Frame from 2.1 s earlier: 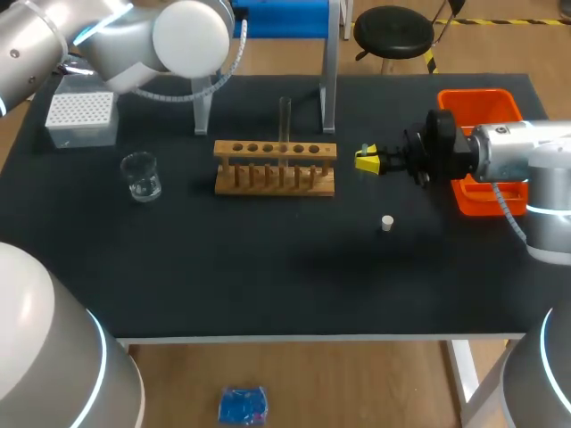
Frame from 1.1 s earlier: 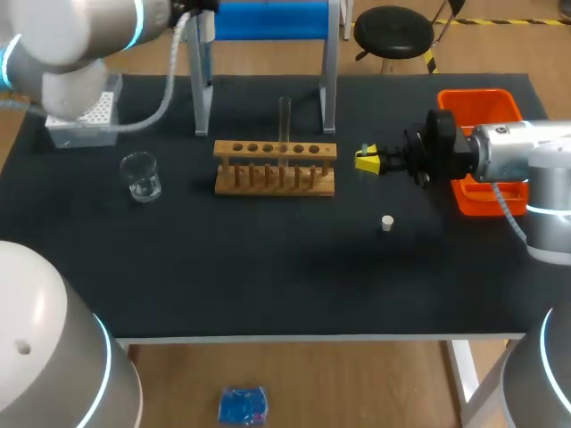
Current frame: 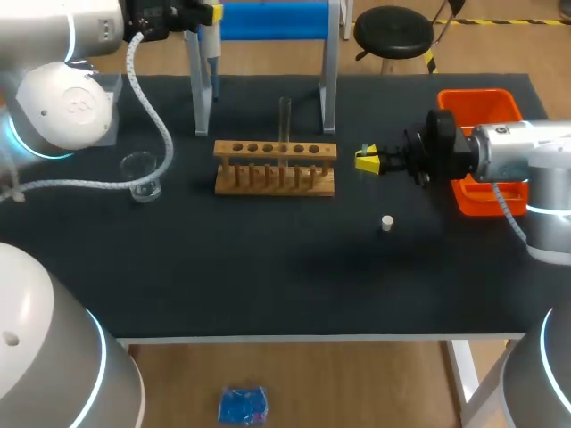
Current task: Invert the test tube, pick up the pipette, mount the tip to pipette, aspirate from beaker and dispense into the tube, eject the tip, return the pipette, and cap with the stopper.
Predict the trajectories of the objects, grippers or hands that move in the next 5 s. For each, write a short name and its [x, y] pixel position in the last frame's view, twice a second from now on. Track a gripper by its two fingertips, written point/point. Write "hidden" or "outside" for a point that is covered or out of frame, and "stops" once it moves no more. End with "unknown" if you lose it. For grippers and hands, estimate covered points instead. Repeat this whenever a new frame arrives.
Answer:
white and blue pipette: [211, 28] [251, 29] [259, 47] [271, 58] [289, 57] [306, 56] [312, 55] stops
translucent blue pipette tip: [363, 160] [363, 160] [363, 160] [363, 160] [363, 160] [363, 160] [362, 157] [356, 149] [332, 143] [311, 141] [310, 142]
robot's left gripper: [210, 4]/[219, 8] [254, 0]/[260, 8] [275, 35]/[275, 44] [275, 33]/[275, 42] [305, 29]/[304, 38] [323, 26]/[321, 36] stops
robot's right gripper: [353, 162]/[352, 160] [353, 162]/[352, 160] [353, 162]/[352, 160] [353, 162]/[352, 160] [353, 162]/[352, 160] [353, 162]/[352, 160] [353, 162]/[352, 160] [346, 147]/[345, 144] [321, 141]/[320, 138] [300, 140]/[299, 137] [300, 141]/[299, 138]

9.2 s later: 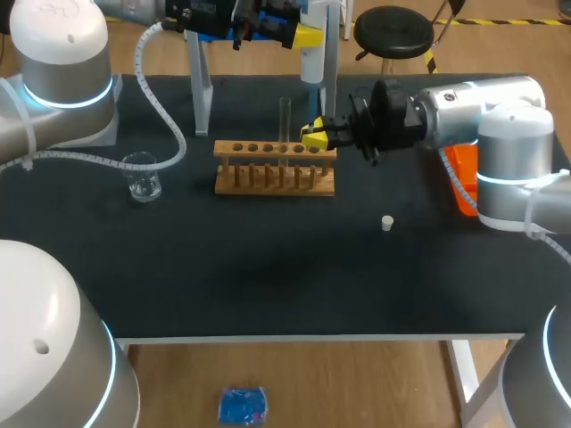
white and blue pipette: [313, 52] [313, 53] [313, 54] [312, 55] [312, 55] [312, 55] [310, 55] [229, 59] [180, 66] [137, 73] [124, 81]
translucent blue pipette tip: [310, 137] [310, 136] [310, 136] [310, 135] [310, 135] [310, 135] [305, 135] [232, 131] [190, 135] [153, 139] [142, 147]
robot's left gripper: [326, 25]/[324, 35] [326, 23]/[324, 33] [326, 20]/[324, 30] [325, 27]/[324, 37] [325, 27]/[324, 37] [325, 27]/[324, 37] [322, 28]/[321, 38] [238, 34]/[237, 46] [171, 41]/[169, 52] [144, 54]/[141, 64] [126, 65]/[124, 76]
robot's right gripper: [299, 138]/[298, 135] [299, 136]/[298, 133] [301, 131]/[300, 128] [307, 141]/[300, 112] [329, 177]/[320, 139] [335, 184]/[327, 146] stops

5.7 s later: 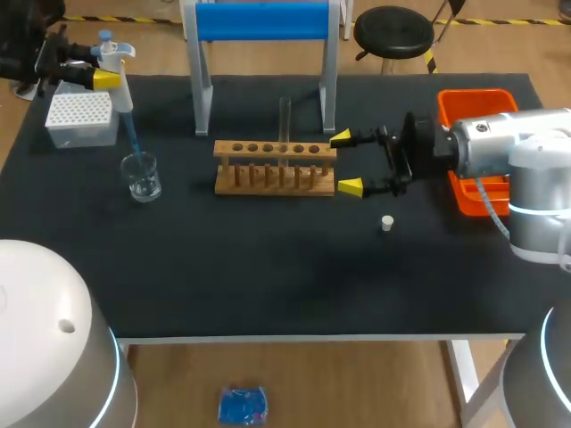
white and blue pipette: [118, 85] [118, 85] [118, 85] [118, 85] [118, 85] [118, 85] [118, 85] [119, 85] [118, 90] [118, 96] [122, 104]
translucent blue pipette tip: [137, 151] [137, 151] [137, 151] [137, 151] [137, 151] [137, 151] [137, 151] [137, 151] [137, 154] [137, 157] [140, 164]
robot's left gripper: [123, 67]/[121, 77] [123, 67]/[121, 77] [123, 66]/[121, 77] [123, 66]/[121, 77] [123, 66]/[121, 77] [123, 66]/[121, 77] [123, 66]/[121, 77] [124, 67]/[122, 78] [124, 73]/[122, 84] [124, 78]/[122, 89] [127, 86]/[125, 96]
robot's right gripper: [335, 184]/[327, 146] [312, 189]/[307, 149] [238, 198]/[242, 160] [185, 207]/[193, 169] [167, 211]/[176, 174] [173, 206]/[184, 169] stops

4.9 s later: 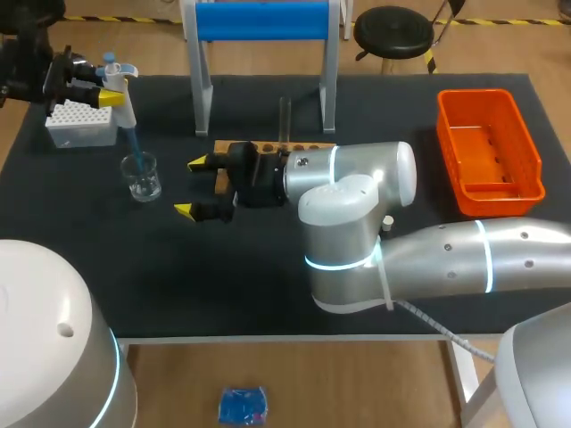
white and blue pipette: [121, 103] [124, 107] [123, 112] [125, 115] stops
translucent blue pipette tip: [139, 163] [141, 166] [141, 169] [142, 172] stops
robot's left gripper: [127, 85]/[125, 95] [130, 89]/[127, 99] [129, 95]/[127, 105] [131, 98]/[129, 108] stops
robot's right gripper: [174, 208]/[185, 171] [174, 208]/[185, 171] [174, 208]/[185, 171] [173, 208]/[185, 171] [173, 208]/[185, 171] [173, 208]/[185, 171] [173, 208]/[185, 171] [173, 208]/[185, 171] [173, 208]/[185, 171] [173, 187]/[188, 149] [176, 147]/[191, 106]

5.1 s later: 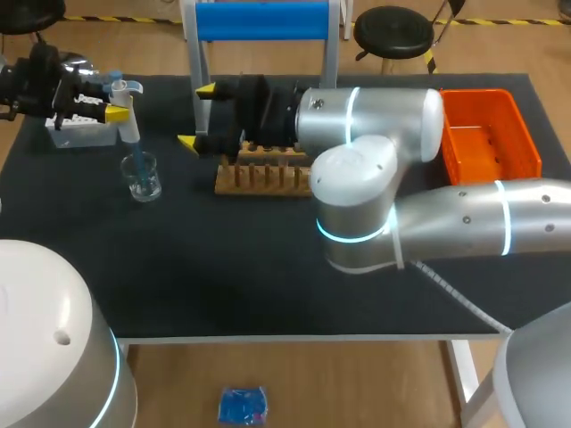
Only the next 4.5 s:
robot's right gripper: [178, 138]/[193, 97] [171, 112]/[186, 74] [170, 110]/[182, 73] [150, 87]/[161, 58] [127, 64]/[128, 61] [104, 62]/[104, 62] [103, 64]/[103, 64] [108, 67]/[108, 67] stops

